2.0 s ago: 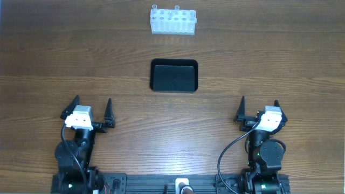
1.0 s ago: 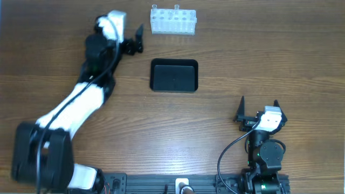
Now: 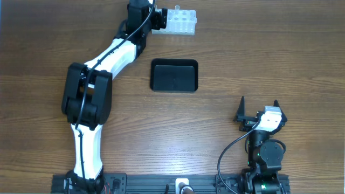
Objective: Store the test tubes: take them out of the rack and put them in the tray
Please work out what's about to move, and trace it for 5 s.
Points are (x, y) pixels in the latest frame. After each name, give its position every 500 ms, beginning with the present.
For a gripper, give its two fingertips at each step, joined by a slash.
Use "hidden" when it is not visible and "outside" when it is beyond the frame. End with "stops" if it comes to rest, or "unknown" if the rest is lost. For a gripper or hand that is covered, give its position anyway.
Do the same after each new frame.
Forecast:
clear test tube: (155, 17) hidden hidden hidden hidden hidden hidden hidden hidden (158, 77) (157, 78)
left gripper: (139, 4)/(165, 9) (146, 5)/(161, 9) (151, 6)/(158, 8) (153, 6)/(158, 8) (153, 6)/(158, 8) (153, 9)/(158, 11) (152, 14)/(157, 16) (153, 30)/(159, 32) (156, 52)/(161, 54) (157, 66)/(162, 67) (155, 58)/(166, 61)

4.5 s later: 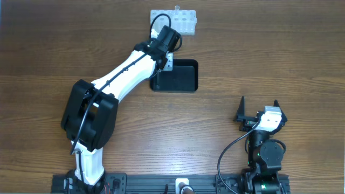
clear test tube: (170, 22) (170, 22) hidden hidden hidden hidden hidden hidden hidden (166, 69) (164, 74)
left gripper: (157, 66)/(162, 67) (155, 58)/(166, 61) (164, 12)/(178, 15) (165, 12)/(177, 15) (168, 13)/(173, 15) (168, 9)/(173, 10) (167, 5)/(172, 6) (166, 13)/(172, 15) (165, 41)/(171, 43) (165, 59)/(170, 61) (163, 63)/(168, 65)

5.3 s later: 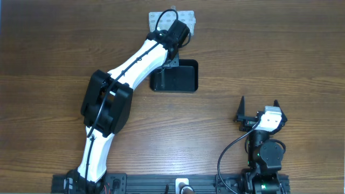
left gripper: (161, 65)/(168, 66) (138, 42)/(157, 43) (115, 18)/(146, 19) (89, 13)/(129, 13) (61, 71)/(98, 70) (75, 92)/(109, 94) (79, 95)/(111, 98) stops
right gripper: (243, 96)/(276, 100) (243, 96)/(276, 100) (243, 96)/(276, 100) (243, 96)/(276, 100) (243, 96)/(276, 100) (243, 96)/(276, 100) (243, 96)/(276, 100) (243, 96)/(276, 100) (241, 94)/(275, 97) (227, 80)/(263, 80) (179, 47)/(218, 40)

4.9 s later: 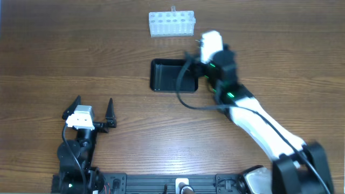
clear test tube: (174, 18) hidden hidden hidden hidden hidden hidden hidden hidden hidden (174, 66)
right gripper: (186, 52)/(225, 44) (151, 30)/(189, 23) (151, 16)/(187, 12) (156, 11)/(190, 7) (160, 12)/(185, 8) (168, 10)/(179, 9) (171, 10)/(177, 9) (172, 9)/(177, 9) (173, 13)/(178, 12) (173, 35)/(178, 34) (172, 57)/(178, 56)

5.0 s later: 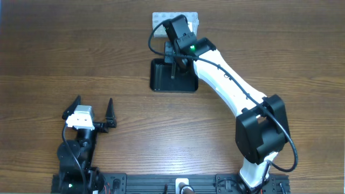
clear test tube: (174, 66) (175, 72) (176, 76) (180, 78) (186, 79) stops
right gripper: (172, 57)/(178, 56) (174, 62)/(179, 62) (174, 66)/(180, 66) (174, 46)/(193, 44) (179, 14)/(215, 11) (188, 13)/(217, 13) (191, 15)/(210, 14) (194, 16)/(203, 16) (195, 16)/(200, 16) (197, 13)/(202, 13) (199, 23)/(206, 23)

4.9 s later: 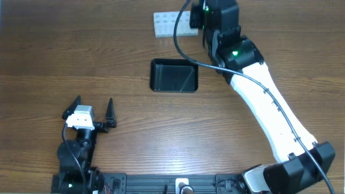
right gripper: (205, 13)/(211, 13) (189, 41)/(196, 40) (182, 54)/(188, 53) (174, 67)/(181, 66) (197, 75)/(213, 76) (221, 83)/(245, 86) (244, 91)/(278, 96) (241, 94)/(273, 98) stops

